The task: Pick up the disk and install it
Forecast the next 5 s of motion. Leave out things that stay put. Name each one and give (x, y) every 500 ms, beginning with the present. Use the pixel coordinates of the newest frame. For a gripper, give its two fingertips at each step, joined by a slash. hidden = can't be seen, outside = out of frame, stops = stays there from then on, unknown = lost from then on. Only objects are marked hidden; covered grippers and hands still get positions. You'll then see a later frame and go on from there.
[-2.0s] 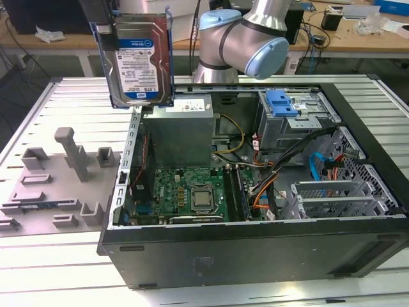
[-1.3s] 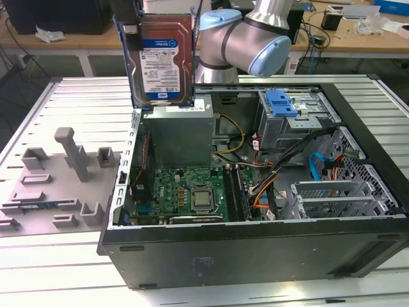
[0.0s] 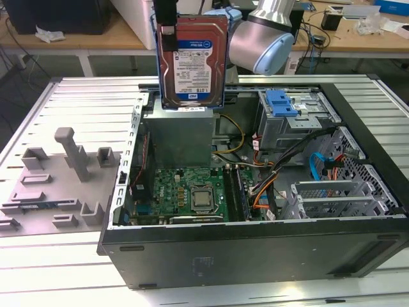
hard drive in blue caddy: (192, 63) (193, 63) (194, 64) (196, 64) (206, 66) (216, 67) (227, 69) (237, 70) (247, 74) (257, 80) (259, 81)
gripper: (172, 44)/(172, 50) (172, 44)/(172, 50) (172, 44)/(172, 50) (174, 44)/(175, 50) (185, 46)/(185, 52) (193, 49)/(194, 55) (203, 51)/(205, 57) (213, 51)/(216, 58) (223, 52)/(226, 60) (234, 59)/(238, 68) (235, 59)/(239, 68)

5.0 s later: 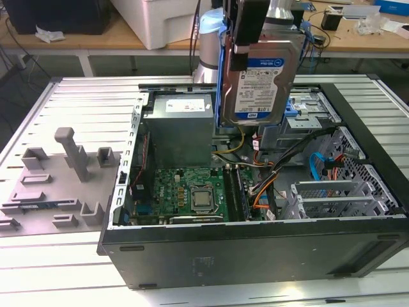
hard drive in blue caddy: (259, 81) (262, 89) (268, 98) (274, 108) (294, 112) (314, 116) (322, 117) (330, 117) (335, 119) (338, 123) (343, 126)
gripper: (235, 59)/(239, 68) (237, 65)/(241, 74) (241, 73)/(246, 83) (247, 83)/(252, 95) (262, 88)/(268, 101) (279, 90)/(287, 103) (305, 92)/(314, 104) (306, 92)/(315, 104) (306, 92)/(315, 104) (307, 94)/(316, 106) (311, 101)/(321, 114)

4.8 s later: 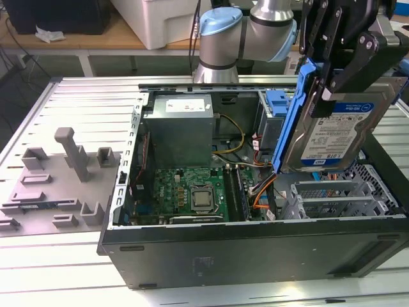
hard drive in blue caddy: (339, 125) (348, 128) (361, 129) (375, 129) stops
gripper: (309, 97)/(318, 110) (317, 102)/(327, 116) (335, 102)/(347, 115) (346, 101)/(359, 115) stops

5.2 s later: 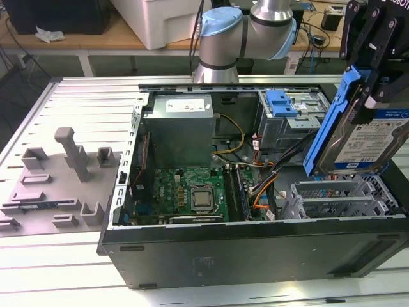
hard drive in blue caddy: (375, 130) (373, 132) (372, 133) (371, 133) (370, 134) (369, 135) (368, 137) (367, 138) (367, 140) (366, 142) (366, 144)
gripper: (347, 103)/(359, 118) (346, 104)/(357, 118) (344, 105)/(355, 120) (344, 106)/(355, 120) (343, 107)/(354, 121) (343, 108)/(353, 123) (341, 110)/(352, 125) (341, 112)/(351, 127) (340, 114)/(351, 128) (340, 115)/(350, 130) (340, 117)/(350, 132)

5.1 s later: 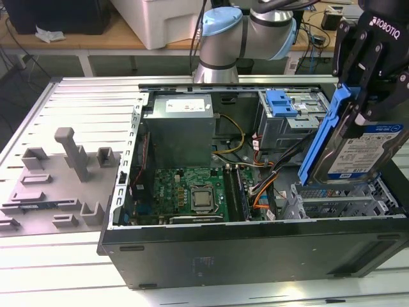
hard drive in blue caddy: (366, 144) (366, 144) (365, 145) (364, 146) (363, 148) (362, 148) (362, 150) (362, 151) (362, 152) stops
gripper: (340, 117)/(350, 132) (340, 118)/(350, 132) (339, 119)/(349, 133) (338, 120)/(349, 135) (338, 121)/(348, 136) (337, 122)/(347, 137) (337, 123)/(347, 138) (337, 125)/(347, 140) (337, 127)/(347, 142) stops

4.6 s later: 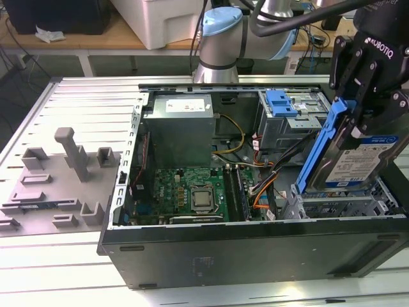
hard drive in blue caddy: (362, 154) (361, 155) (361, 155) (360, 157) (359, 158) (359, 159) (358, 161) (357, 162) (356, 164) (355, 165) (354, 167)
gripper: (337, 128)/(347, 143) (337, 129)/(347, 144) (336, 130)/(346, 145) (336, 131)/(346, 146) (336, 132)/(345, 147) (335, 134)/(344, 148) (334, 135)/(344, 150) (333, 137)/(342, 151) (332, 139)/(341, 154) (331, 140)/(340, 155) (331, 142)/(339, 157)

